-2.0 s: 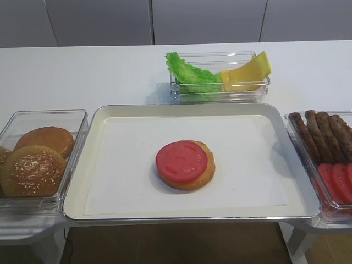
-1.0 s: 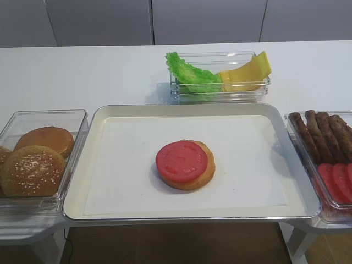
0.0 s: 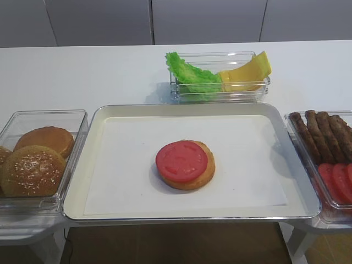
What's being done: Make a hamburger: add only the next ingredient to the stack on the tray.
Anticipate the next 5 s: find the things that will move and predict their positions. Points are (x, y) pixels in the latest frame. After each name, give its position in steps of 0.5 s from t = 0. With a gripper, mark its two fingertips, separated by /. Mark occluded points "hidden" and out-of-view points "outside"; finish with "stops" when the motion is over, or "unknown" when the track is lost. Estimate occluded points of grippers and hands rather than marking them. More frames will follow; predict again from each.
robot's right gripper: outside outside (345, 71)/outside (299, 102)/(331, 97) (284, 130)/(314, 122) (284, 132)/(307, 124) (290, 127)/(306, 121) (288, 123)/(304, 117) (287, 126)/(302, 120) (293, 124)/(301, 121) (294, 122)/(302, 119)

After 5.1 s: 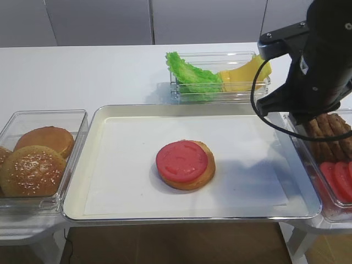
brown meat patty: (306, 135) (313, 122) (320, 109) (328, 96) (310, 85) (274, 95) (214, 123) (198, 132) (199, 135) (200, 136) (200, 138)
robot's right gripper: (295, 120)/(303, 117) (304, 105)/(313, 103) (318, 88)/(327, 86) (326, 73)/(336, 71) (307, 55)/(317, 55) (271, 70)/(280, 68) (203, 110)/(211, 107) (183, 120)/(190, 116) (187, 121)/(193, 116) (185, 124)/(192, 119) (183, 126)/(193, 119)

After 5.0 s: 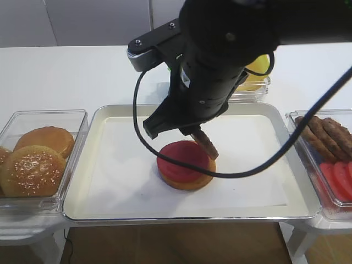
brown meat patty: (200, 138) (195, 143) (192, 147) (181, 161) stops
robot's right gripper: (182, 127)/(194, 119) (174, 135)/(198, 121) (170, 142)/(201, 123) (166, 146)/(201, 126) (188, 131)/(222, 115) (263, 104)/(296, 97) (330, 79)/outside outside outside stops

